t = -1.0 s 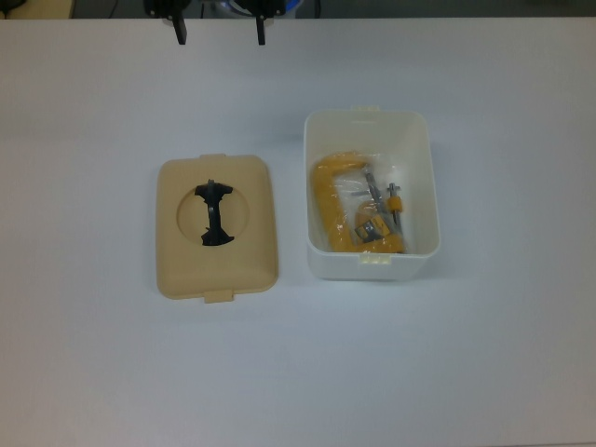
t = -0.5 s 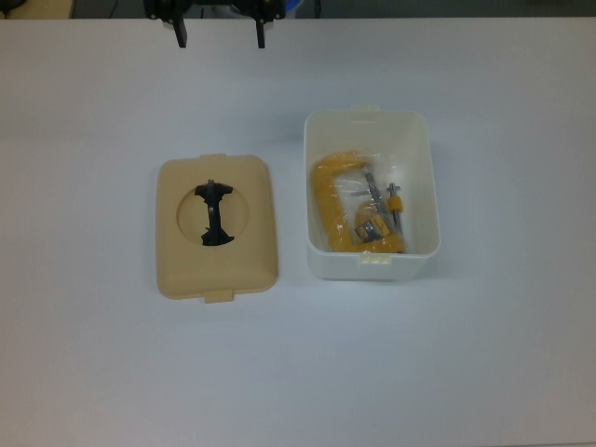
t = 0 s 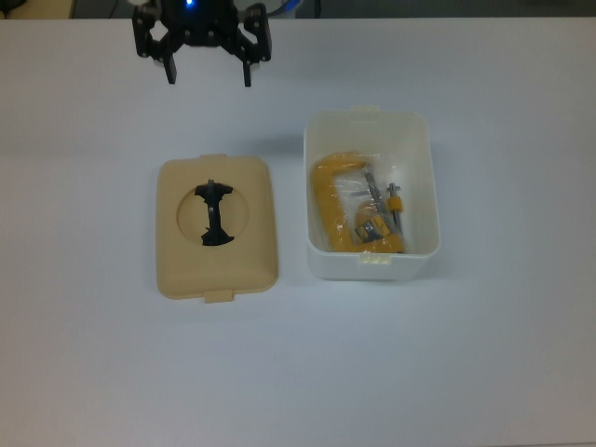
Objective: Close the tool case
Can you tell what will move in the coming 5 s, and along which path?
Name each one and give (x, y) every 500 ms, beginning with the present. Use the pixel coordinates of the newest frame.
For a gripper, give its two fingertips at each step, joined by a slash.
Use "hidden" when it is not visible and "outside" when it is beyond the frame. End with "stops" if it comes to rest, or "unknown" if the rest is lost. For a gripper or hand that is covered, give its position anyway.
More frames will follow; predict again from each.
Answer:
tan lid with black handle: (216, 226) (216, 226) (216, 226) (216, 226) (216, 226) (216, 226) (213, 227) (206, 229) (192, 205) (186, 157) (254, 160)
gripper: (177, 80)/(246, 82) (172, 132)/(237, 135) (161, 149)/(224, 154) (162, 173)/(222, 174) (178, 195)/(235, 194) (188, 195)/(239, 193) (195, 202)/(227, 201) (200, 213)/(208, 212) (195, 208)/(202, 207) (151, 117)/(160, 117) (256, 126)/(264, 126)

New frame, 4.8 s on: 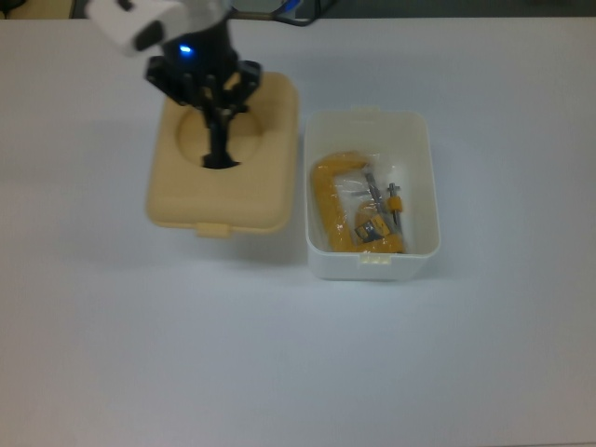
tan lid with black handle: (223, 151) (310, 177) (340, 184) (354, 180) (361, 175) stops
gripper: (210, 123)/(218, 124) (317, 144)/(325, 144) (342, 161)/(350, 162) (354, 159)/(362, 159) (366, 149)/(374, 149) (347, 144)/(391, 145) (265, 70)/(338, 77) (201, 34)/(276, 45) (193, 35)/(266, 47) (183, 39)/(254, 53) unknown

